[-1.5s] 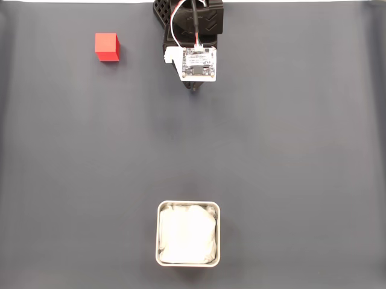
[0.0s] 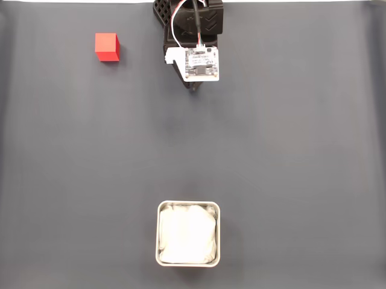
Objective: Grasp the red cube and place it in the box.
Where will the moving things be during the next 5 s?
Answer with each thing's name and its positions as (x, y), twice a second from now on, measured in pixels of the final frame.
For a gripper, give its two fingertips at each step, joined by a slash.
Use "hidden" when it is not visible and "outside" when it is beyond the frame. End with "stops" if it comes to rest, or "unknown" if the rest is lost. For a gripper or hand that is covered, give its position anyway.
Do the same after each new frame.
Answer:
gripper: (188, 88)/(193, 90) (192, 93)/(198, 94) (196, 97)/(203, 98) (183, 94)/(191, 95) (166, 88)/(173, 91) (145, 81)/(152, 85) (127, 67)/(132, 72) (114, 51)/(119, 56) (105, 36)/(109, 41) (104, 24)/(107, 29) (104, 12)/(107, 19)

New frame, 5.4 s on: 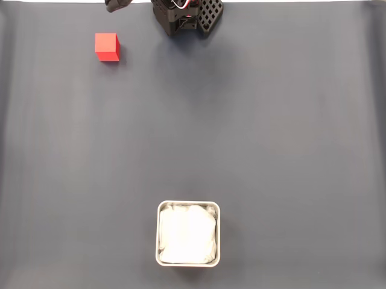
gripper: (106, 5)/(109, 11) (108, 1)/(110, 7) (110, 0)/(112, 5) (113, 3)/(115, 15) (113, 7)/(115, 25) (110, 9)/(113, 36) (103, 13)/(105, 43) (100, 18)/(103, 50) (102, 21)/(104, 54) (103, 24)/(106, 58) (102, 26)/(106, 61)

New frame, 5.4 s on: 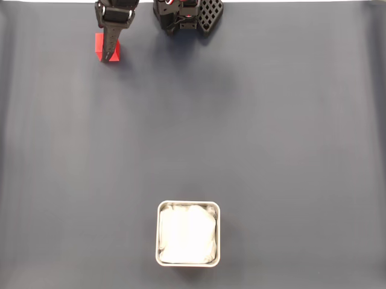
red cube: (107, 47) (107, 47) (107, 43) (105, 40) (104, 39) (105, 39) (102, 41) (93, 49) (84, 56) (88, 82) (96, 113)
gripper: (101, 27)/(104, 62) (101, 27)/(104, 61) (101, 26)/(102, 52) (101, 25)/(101, 48) (101, 25)/(101, 48) (101, 25)/(102, 47) (97, 27)/(100, 50) (87, 34)/(93, 57) (77, 41)/(87, 65) (78, 68)/(95, 91) (83, 100)/(105, 120)

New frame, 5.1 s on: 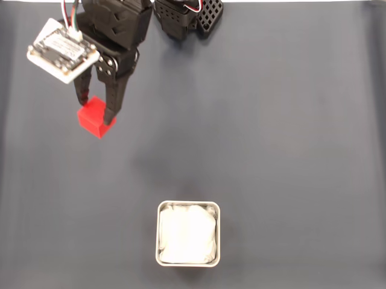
red cube: (96, 117) (111, 148) (128, 171) (153, 190) (168, 206) (182, 218) (188, 224) (188, 227) (188, 228) (188, 231) (188, 233)
gripper: (83, 104)/(107, 124) (97, 137)/(125, 153) (114, 161)/(145, 174) (138, 183)/(171, 191) (152, 199)/(185, 206) (167, 213)/(200, 218) (172, 220)/(206, 224) (173, 223)/(205, 227) (173, 225)/(210, 227) (173, 225)/(239, 217) (173, 224)/(258, 209)

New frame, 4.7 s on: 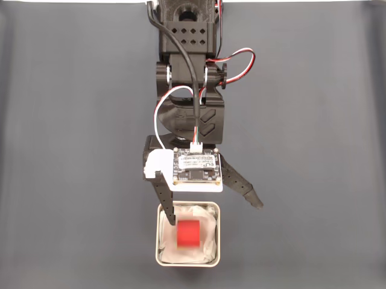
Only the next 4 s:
gripper: (173, 225)/(261, 208) (173, 223)/(254, 210) (173, 222)/(247, 213) (181, 184)/(225, 179) (190, 137)/(198, 137) (186, 105)/(192, 107) (183, 87)/(189, 90) stops

